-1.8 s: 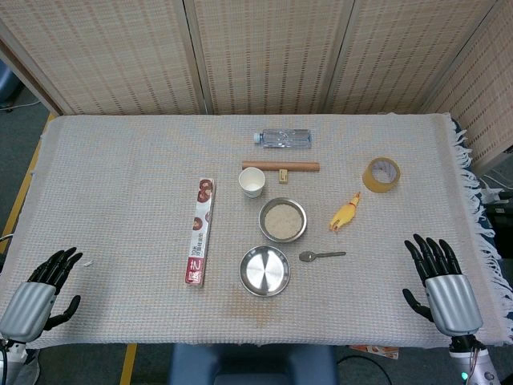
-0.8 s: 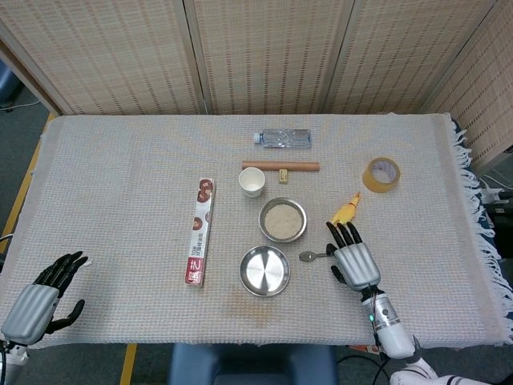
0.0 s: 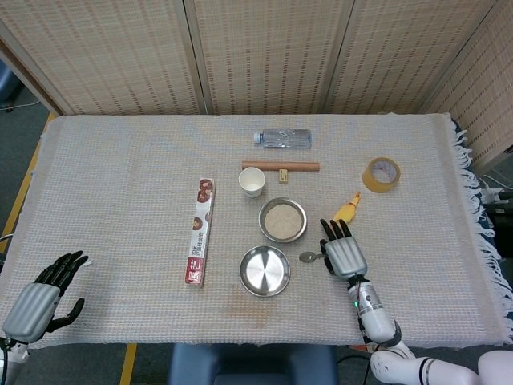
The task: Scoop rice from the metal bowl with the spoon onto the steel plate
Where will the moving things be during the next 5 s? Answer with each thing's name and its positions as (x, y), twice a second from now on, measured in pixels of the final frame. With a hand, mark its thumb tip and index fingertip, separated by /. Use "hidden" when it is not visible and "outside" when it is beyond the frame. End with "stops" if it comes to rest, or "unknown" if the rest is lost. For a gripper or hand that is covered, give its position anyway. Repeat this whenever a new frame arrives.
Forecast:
metal spoon: (321, 256) (321, 256) (321, 256) (321, 257) (323, 256) (328, 252) (332, 253) (332, 247) (333, 243) (328, 224) (312, 212)
right robot hand: (325, 257)/(322, 247) (325, 257)/(321, 247) (325, 257)/(322, 248) (325, 258)/(322, 249) (326, 257)/(323, 249) (333, 253)/(331, 245) (337, 255)/(335, 247) (337, 249)/(335, 241) (338, 246)/(336, 238) (332, 227)/(330, 219) (314, 215)/(310, 206)

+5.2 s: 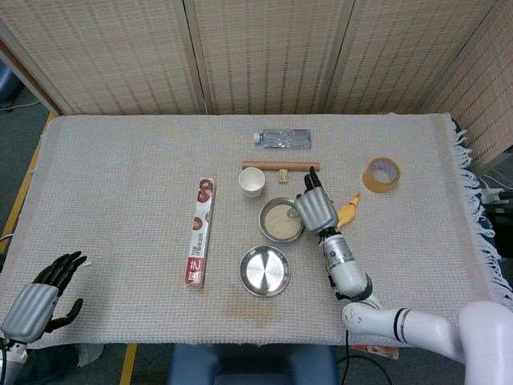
metal spoon: (305, 211) (299, 214) (300, 218) (306, 215) (298, 194) (280, 179) (265, 175) (265, 167) (259, 169) (252, 192) (282, 253)
left robot hand: (81, 299)/(87, 257) (80, 299)/(85, 256) (80, 299)/(86, 256) (81, 299)/(86, 256) (80, 298)/(84, 256) (76, 298)/(80, 255) (72, 297)/(76, 254) (71, 298)/(75, 254) (71, 297)/(75, 254) (69, 297)/(72, 253) (74, 301)/(77, 259)
right robot hand: (305, 213)/(301, 205) (297, 217)/(292, 209) (301, 221)/(297, 213) (312, 218)/(309, 209) (303, 197)/(302, 188) (286, 182)/(283, 173) (266, 177)/(262, 169) (269, 168)/(268, 160) (264, 168)/(263, 161) (251, 196)/(244, 186) (287, 255)/(280, 245)

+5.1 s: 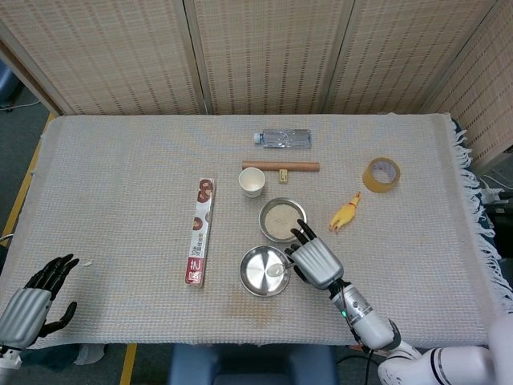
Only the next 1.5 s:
metal spoon: (288, 265) (270, 270) (259, 263) (259, 263)
left robot hand: (75, 302)/(79, 260) (72, 302)/(76, 259) (71, 302)/(75, 259) (66, 294)/(67, 251)
right robot hand: (294, 266)/(288, 257) (276, 271)/(269, 261) (284, 278)/(258, 243) (394, 285)/(392, 238)

